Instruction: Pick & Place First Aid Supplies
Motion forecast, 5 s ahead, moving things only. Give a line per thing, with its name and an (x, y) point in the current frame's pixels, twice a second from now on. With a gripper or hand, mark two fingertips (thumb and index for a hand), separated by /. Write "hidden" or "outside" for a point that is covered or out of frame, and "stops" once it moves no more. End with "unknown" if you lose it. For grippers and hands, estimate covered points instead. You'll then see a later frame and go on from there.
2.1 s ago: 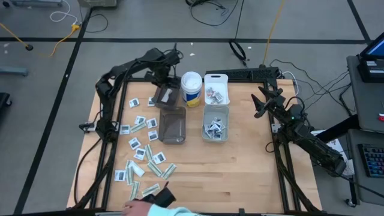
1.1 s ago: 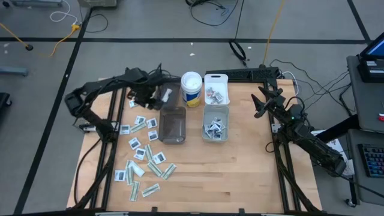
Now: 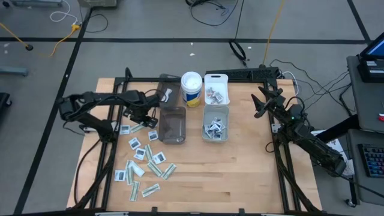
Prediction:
green and white wrapped bandage: (138, 127) (139, 127) (139, 127) (139, 126) (137, 124) (142, 114) (153, 97) (162, 87) (165, 93) (164, 97) (164, 97)
robot's left gripper: (139, 124)/(145, 127) (140, 126)/(146, 128) (145, 127)/(145, 127) (144, 126)/(144, 126) (140, 122)/(140, 122) (145, 113)/(145, 113) (158, 96)/(158, 96) (165, 88)/(165, 88) (168, 93)/(168, 93) (167, 94)/(169, 94) (166, 93)/(173, 94)

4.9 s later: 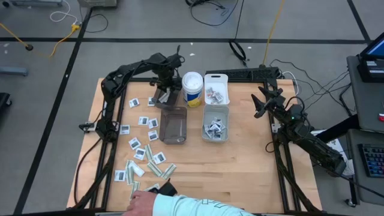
translucent grey plastic box: (173, 125) (173, 125) (173, 125) (173, 125) (173, 125) (173, 125) (173, 125) (175, 126) (178, 131) stops
human hand: (128, 215)/(123, 213) (123, 215)/(118, 213) (118, 215)/(112, 212) outside outside outside outside outside outside outside outside
robot's left gripper: (166, 93)/(172, 94) (164, 91)/(173, 92) (157, 89)/(166, 90) (151, 113)/(161, 114) (142, 135)/(151, 136) (141, 144)/(151, 145) (144, 146)/(153, 147) (146, 149)/(155, 150) (148, 148)/(153, 149) (150, 149)/(150, 149) (151, 145)/(151, 145)

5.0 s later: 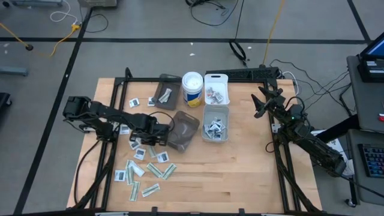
green and white wrapped bandage: (151, 149) (148, 139) (147, 126) (155, 101) (160, 90) (162, 93) (163, 96) (164, 96) (164, 97) hidden (164, 97)
robot's left gripper: (151, 145)/(151, 145) (147, 134)/(147, 134) (147, 120)/(147, 120) (156, 96)/(156, 96) (160, 83)/(160, 83) (162, 90)/(162, 90) (163, 91)/(165, 91) (163, 88)/(171, 90) (159, 86)/(167, 89) (159, 112)/(165, 119) (155, 140)/(161, 149)

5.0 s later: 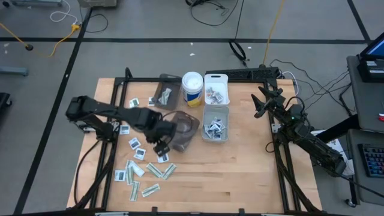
green and white wrapped bandage: (169, 172) (169, 172) hidden hidden hidden (168, 171) hidden hidden hidden (161, 91) (163, 84)
robot's left gripper: (155, 140)/(161, 149) (151, 157)/(158, 165) (159, 165)/(167, 171) (162, 168)/(170, 175) (167, 169)/(175, 176) (170, 169)/(172, 171) (171, 168)/(171, 168) (161, 156)/(161, 156) (158, 125)/(158, 125) (158, 98)/(158, 98) (162, 84)/(162, 84)

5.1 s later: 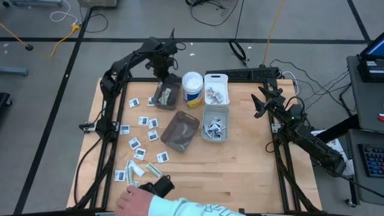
green and white wrapped bandage: (164, 82) (165, 90) (166, 94) (167, 95) (167, 95) (167, 95) hidden hidden (167, 95) stops
human hand: (120, 215)/(115, 209) (128, 215)/(123, 211) (130, 215)/(125, 211) (128, 215)/(123, 212) (123, 215)/(117, 212) outside outside outside outside outside outside
robot's left gripper: (163, 83)/(163, 83) (164, 88)/(164, 88) (165, 92)/(165, 92) (163, 91)/(167, 94) (161, 87)/(167, 91) (159, 89)/(165, 93) (152, 110)/(159, 114) (147, 126)/(154, 131) (141, 139)/(146, 146) (145, 147)/(141, 156) (153, 159)/(148, 167)

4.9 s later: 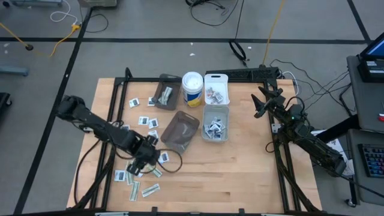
green and white wrapped bandage: (154, 169) (154, 169) hidden hidden hidden (138, 160) (144, 149) (152, 121) (158, 98) (161, 92) (163, 94)
robot's left gripper: (152, 156)/(146, 164) (157, 168)/(152, 177) (158, 171)/(154, 177) (155, 176)/(155, 176) (153, 170)/(153, 170) (147, 161)/(147, 161) (152, 143)/(152, 143) (156, 119)/(156, 119) (163, 93)/(163, 93) (163, 90)/(163, 90) (166, 92)/(166, 92)

